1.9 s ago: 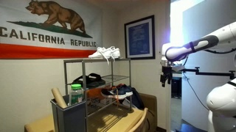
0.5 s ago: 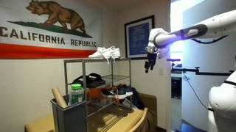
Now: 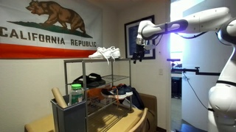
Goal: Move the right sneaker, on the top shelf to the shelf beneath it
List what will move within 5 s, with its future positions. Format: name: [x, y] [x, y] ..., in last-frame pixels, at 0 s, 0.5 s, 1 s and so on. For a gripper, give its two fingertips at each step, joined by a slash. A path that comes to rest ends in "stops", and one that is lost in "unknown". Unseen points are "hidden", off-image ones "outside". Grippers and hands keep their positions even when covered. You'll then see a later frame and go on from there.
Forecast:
white sneaker: [112, 53] [112, 53] [112, 53] [112, 53] [112, 53] [113, 53] [117, 52] [123, 45] [134, 50] [145, 57] [147, 72]
gripper: [140, 62]/[135, 64] [131, 54]/[124, 55] [127, 46]/[119, 45] [122, 49]/[115, 49] [119, 54]/[113, 54] [118, 54]/[117, 54] [121, 52]/[121, 52] [128, 44]/[127, 44] [139, 43]/[139, 43] [149, 54]/[149, 54] [151, 69]/[151, 70]

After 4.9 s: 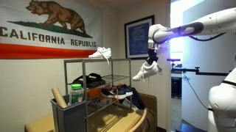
white sneaker: [148, 72] [144, 76] [139, 73] [134, 72] [129, 73] [125, 73] [122, 73] [120, 73] [118, 74] stops
gripper: [151, 68]/[151, 68] [147, 73]/[147, 73] [144, 70]/[144, 70] [140, 69]/[139, 69] [135, 72]/[135, 72] [131, 72]/[130, 72] [127, 70]/[127, 70] [124, 71]/[123, 71] [124, 71]/[120, 70] [126, 69]/[119, 68] [131, 70]/[124, 70]

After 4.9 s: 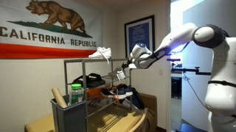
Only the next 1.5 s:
gripper: [130, 70]/[123, 70] [137, 66]/[130, 66] [144, 61]/[136, 62] [145, 61]/[138, 63]

